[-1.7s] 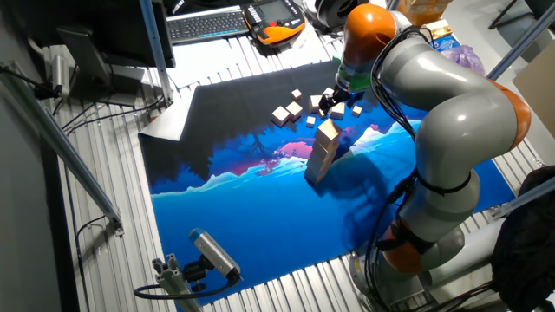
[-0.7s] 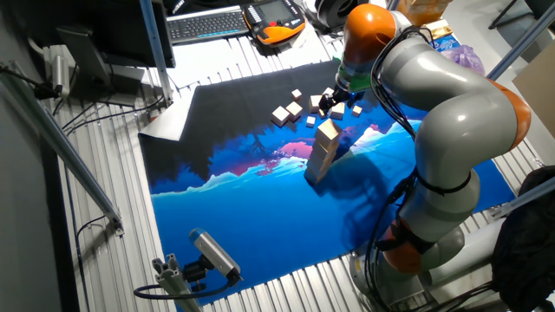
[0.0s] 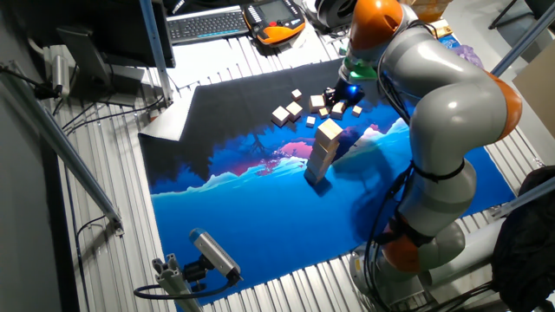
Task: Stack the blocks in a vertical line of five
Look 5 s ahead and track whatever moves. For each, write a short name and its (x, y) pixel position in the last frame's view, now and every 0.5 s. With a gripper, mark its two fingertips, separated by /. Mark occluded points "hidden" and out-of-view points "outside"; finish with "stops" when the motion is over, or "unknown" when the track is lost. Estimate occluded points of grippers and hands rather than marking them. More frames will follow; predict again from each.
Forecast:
gripper: (325, 112)/(345, 108) (330, 111)/(340, 112) (334, 112)/(335, 112) (333, 112)/(333, 112) (321, 104)/(321, 104) (305, 99)/(305, 99) (292, 98)/(292, 98) (284, 99)/(289, 101) (277, 101)/(288, 106) (273, 102)/(289, 109) (273, 106)/(288, 113)

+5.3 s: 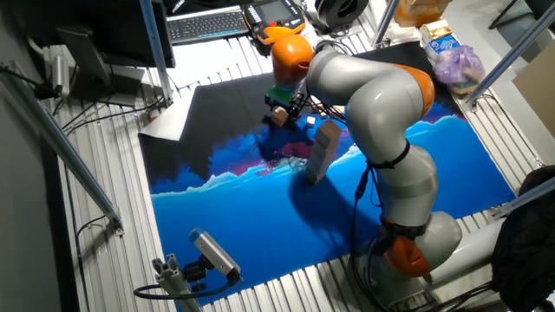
wooden cube block: (280, 116) (280, 116) (280, 116) (277, 119) (278, 120) (279, 123) (281, 127) (280, 130) stops
gripper: (273, 109)/(288, 117) (273, 111)/(287, 119) (275, 112)/(286, 117) (272, 114)/(284, 117) (271, 118)/(284, 119) (272, 122)/(284, 121) (273, 127)/(285, 124) (272, 130)/(284, 127) stops

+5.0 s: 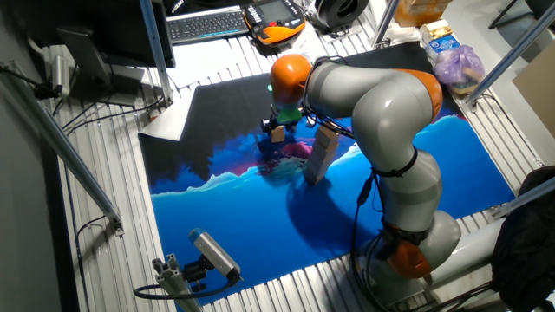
gripper: (269, 132)/(285, 129) (267, 129)/(288, 126) (268, 117)/(290, 117) (277, 110)/(294, 112) (282, 107)/(298, 111) (284, 104)/(300, 110) (282, 104)/(301, 113) (285, 105)/(300, 112) stops

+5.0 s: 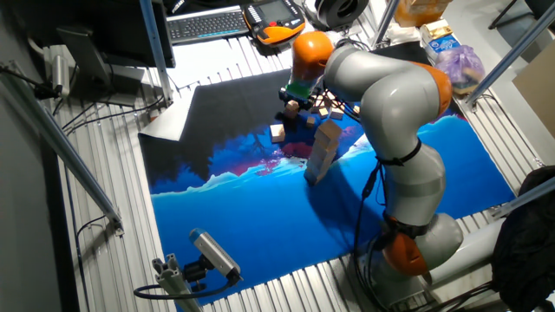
wooden cube block: (291, 109) (288, 105) (281, 107) (279, 111) (279, 120) (279, 122) stops
gripper: (287, 105)/(297, 110) (283, 99)/(295, 103) (275, 103)/(287, 105) (272, 109)/(284, 109) (272, 118)/(284, 115) (273, 122)/(284, 119) stops

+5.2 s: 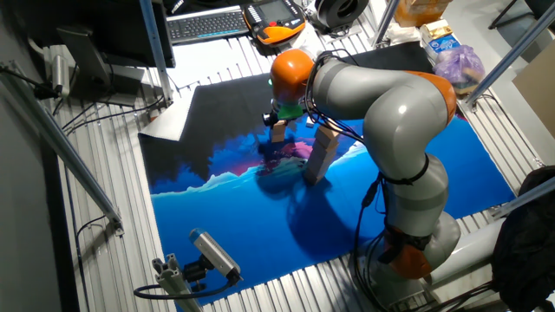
gripper: (272, 125)/(284, 123) (272, 125)/(284, 123) (270, 124)/(288, 121) (271, 118)/(291, 116) (276, 103)/(298, 104) (287, 96)/(305, 99) (296, 96)/(308, 98) (297, 96)/(313, 96) (301, 99)/(318, 96) stops

